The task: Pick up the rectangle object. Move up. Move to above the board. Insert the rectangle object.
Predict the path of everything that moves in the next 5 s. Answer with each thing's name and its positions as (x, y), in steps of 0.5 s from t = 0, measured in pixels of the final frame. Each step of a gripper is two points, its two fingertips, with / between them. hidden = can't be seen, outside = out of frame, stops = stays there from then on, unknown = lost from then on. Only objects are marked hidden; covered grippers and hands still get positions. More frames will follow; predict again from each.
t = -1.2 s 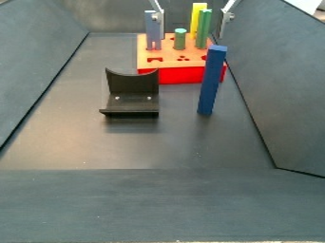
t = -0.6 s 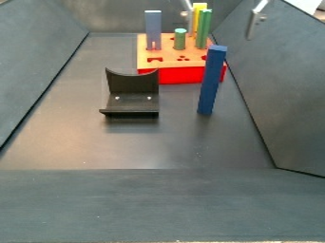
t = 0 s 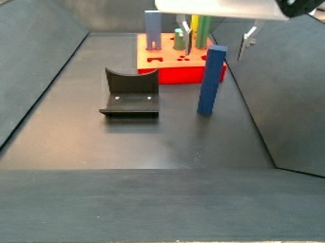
dark blue rectangular block: (212, 80) (212, 80) (212, 80) (212, 79) (211, 79) (212, 72) (208, 54) (194, 30) (179, 10) (179, 4) hidden
gripper: (191, 53)/(236, 58) (191, 58)/(235, 63) (191, 63)/(234, 68) (203, 66)/(223, 69) (203, 66)/(222, 68) (203, 65)/(222, 68) (206, 39)/(228, 42) outside outside outside outside

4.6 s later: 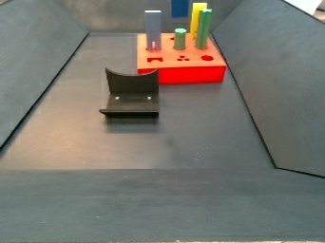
dark blue rectangular block: (180, 3) hidden hidden hidden (157, 1) (146, 5) (146, 11) (151, 16) (152, 19) (153, 22) (153, 24)
gripper: outside outside outside outside outside outside outside outside outside (148, 6)/(160, 6) (147, 18)/(160, 18)

